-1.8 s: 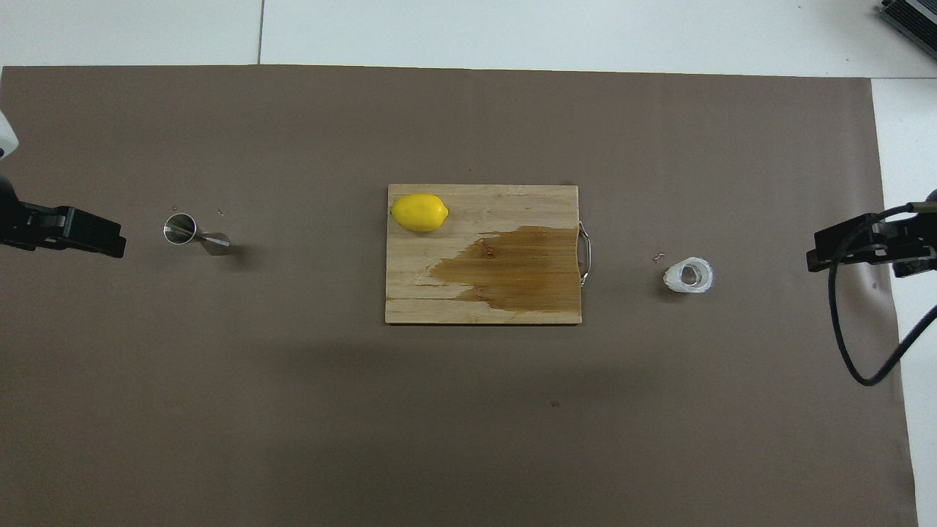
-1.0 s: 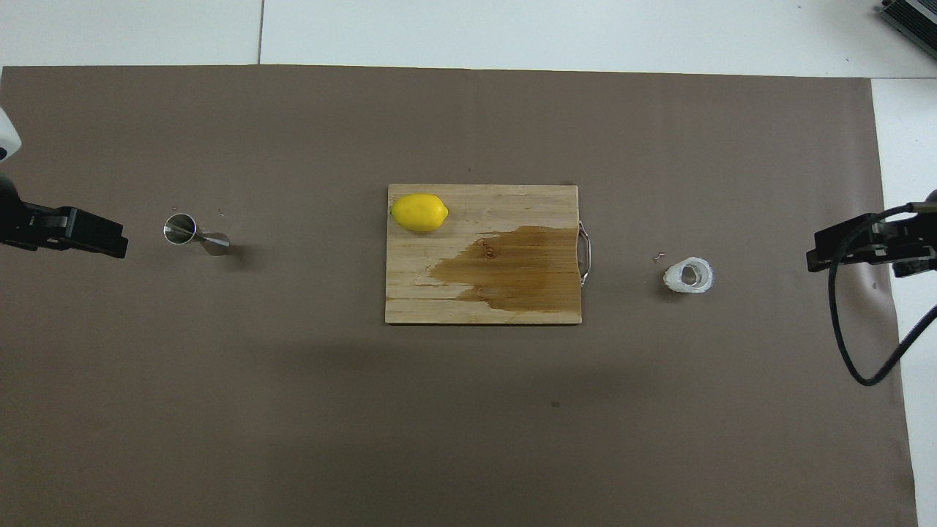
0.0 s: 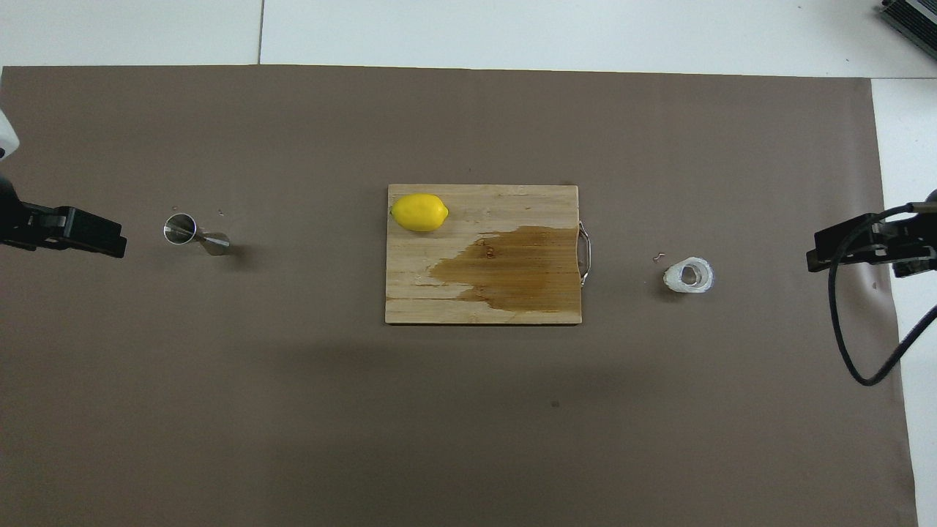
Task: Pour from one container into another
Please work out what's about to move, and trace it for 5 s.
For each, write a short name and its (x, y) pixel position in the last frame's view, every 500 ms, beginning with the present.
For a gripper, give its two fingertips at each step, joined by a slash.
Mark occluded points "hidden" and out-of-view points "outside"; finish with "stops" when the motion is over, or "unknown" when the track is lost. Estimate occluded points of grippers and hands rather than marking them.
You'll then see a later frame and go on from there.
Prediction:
robot's left gripper: (117, 246)/(34, 241) (119, 247)/(37, 241) (113, 235)/(44, 254) (112, 198)/(66, 248) (124, 185)/(94, 245) (129, 198)/(106, 257) (142, 221)/(128, 276) (130, 220)/(120, 275) (133, 213)/(136, 268) (181, 214)/(189, 266) (187, 212)/(199, 263)

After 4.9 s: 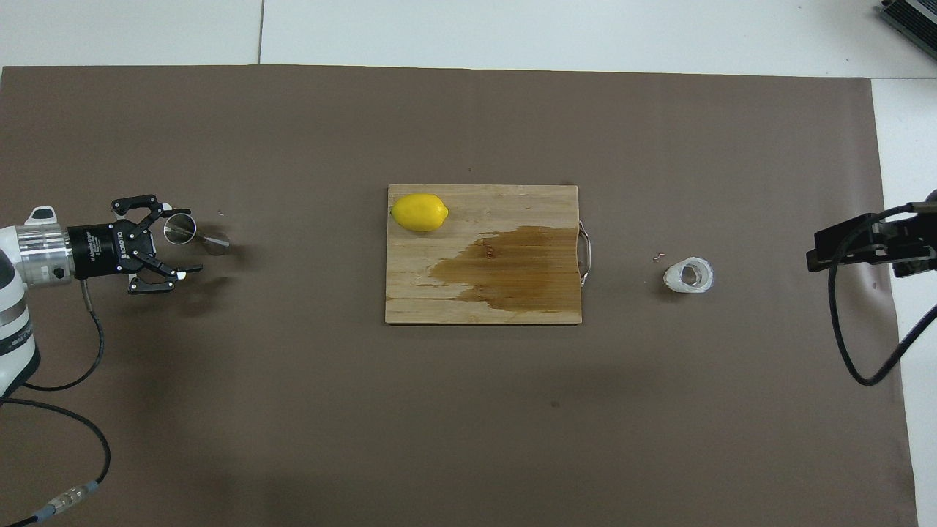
steel jigger: (196, 236) (196, 236) (196, 236) (197, 236) (199, 233) (218, 229) (278, 229) (354, 225) (423, 224) (466, 234) (477, 238)
robot's left gripper: (187, 213)/(199, 264) (190, 212)/(204, 262) (195, 216)/(209, 259) (207, 229)/(211, 241) (208, 227)/(212, 239) (222, 221)/(225, 234) (282, 227)/(283, 240) (362, 219)/(363, 233) (434, 215)/(437, 229) (473, 230)/(477, 243) (482, 233)/(486, 245)

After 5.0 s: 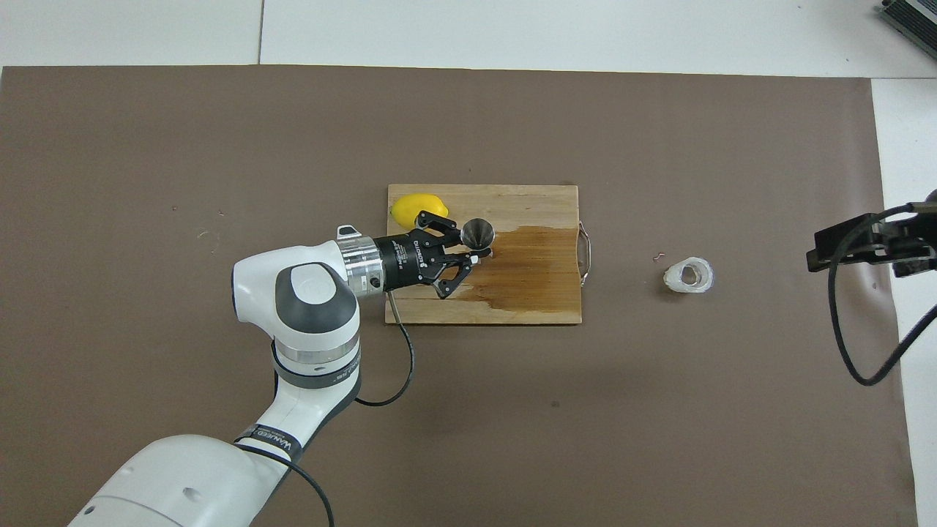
robot's left gripper: (482, 234)/(487, 246) (493, 238)/(497, 250) (492, 239)/(496, 251) (487, 228)/(498, 258) (475, 214)/(491, 265) (470, 219)/(478, 272) (441, 233)/(433, 287) (371, 246)/(334, 293) (279, 232)/(219, 259) (189, 236)/(117, 245) (146, 227)/(67, 230)
robot's right gripper: (896, 267)/(814, 262) (896, 267)/(814, 262) (896, 267)/(814, 262) (896, 267)/(814, 262) (883, 238)/(818, 272) (867, 226)/(840, 291) (842, 257)/(840, 322) (784, 252)/(791, 309) (731, 252)/(736, 304) (700, 244)/(702, 296) (679, 251)/(680, 300)

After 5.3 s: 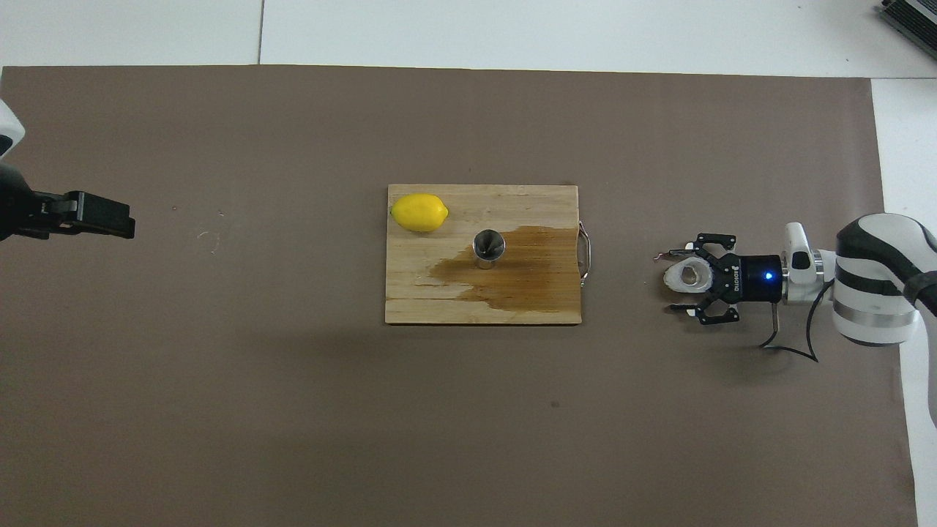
small clear glass: (688, 275) (689, 276) (692, 271) (671, 251) (641, 222) (602, 198) (564, 198) (538, 209) (530, 220) (526, 225) (519, 227)
robot's right gripper: (669, 254)/(671, 303) (662, 265)/(663, 290) (661, 264)/(662, 279) (635, 247)/(635, 259) (608, 219)/(608, 231) (576, 196)/(574, 208) (540, 191)/(536, 204) (522, 203)/(518, 216) (518, 212)/(515, 225) (517, 213)/(514, 227) (510, 213)/(508, 227)

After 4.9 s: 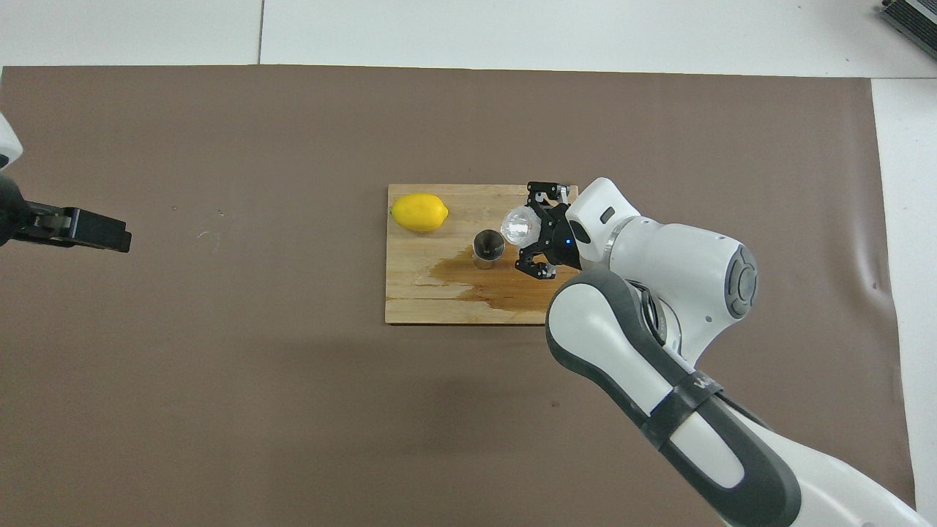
small clear glass: (521, 227) (514, 229) (512, 231) (513, 230) (514, 230) (515, 230) (518, 227) (517, 229) (518, 234) (575, 220) (641, 215)
robot's right gripper: (513, 213)/(511, 227) (508, 213)/(506, 226) (508, 214)/(508, 227) (509, 212)/(509, 225) (509, 212)/(510, 225) (511, 211)/(511, 225) (513, 208)/(513, 222) (512, 212)/(511, 226) (511, 219)/(510, 233) (559, 213)/(557, 227) (615, 210)/(613, 224)

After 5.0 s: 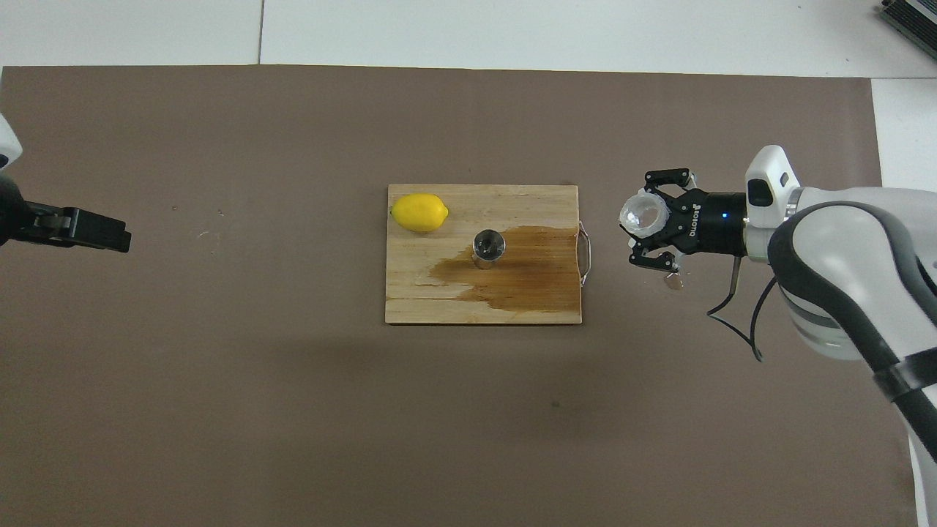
small clear glass: (644, 215) (674, 226) (678, 244) (683, 257) (687, 265) (687, 268) stops
robot's right gripper: (617, 210)/(614, 224) (645, 222)/(643, 235) (648, 239)/(647, 252) (653, 252)/(652, 264) (655, 258)/(655, 270) (656, 260)/(655, 272) (658, 260)/(656, 272) (658, 261)/(657, 273) (662, 250)/(659, 282) (668, 243)/(664, 292) (685, 252)/(683, 301)

